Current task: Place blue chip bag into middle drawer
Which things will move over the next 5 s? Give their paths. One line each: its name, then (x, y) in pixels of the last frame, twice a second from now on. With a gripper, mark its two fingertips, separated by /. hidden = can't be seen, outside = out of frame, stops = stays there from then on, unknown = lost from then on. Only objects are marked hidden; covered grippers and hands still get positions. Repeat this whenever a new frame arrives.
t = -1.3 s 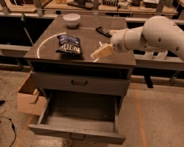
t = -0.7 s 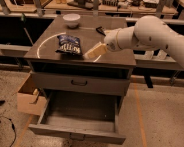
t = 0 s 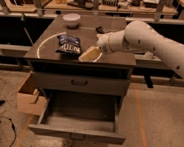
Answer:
blue chip bag: (69, 45) (69, 45) (69, 45) (69, 45) (68, 44) (69, 44) (71, 44) (74, 46) (77, 52) (84, 65) (91, 83)
white robot gripper with beige fingers: (80, 59)/(97, 36) (76, 61)/(92, 38) (72, 61)/(86, 40) (73, 55)/(80, 44) (75, 52)/(77, 47) (78, 48)/(79, 45) (81, 44)/(82, 41) (85, 43)/(86, 40) (89, 47)/(91, 44) (95, 58)/(97, 55) (100, 75)/(101, 71)

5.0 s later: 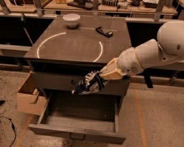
blue chip bag: (91, 83) (93, 96) (91, 104) (87, 110) (83, 114) (84, 121) (84, 123) stops
white robot gripper with beige fingers: (100, 75)/(101, 71) (100, 89)/(101, 86) (97, 99)/(98, 96) (92, 105)/(93, 102) (88, 109)/(89, 106) (83, 114)/(84, 104) (83, 115)/(86, 99) (86, 115)/(91, 92) (89, 114)/(96, 85) (97, 110)/(100, 82) (106, 109)/(103, 80)

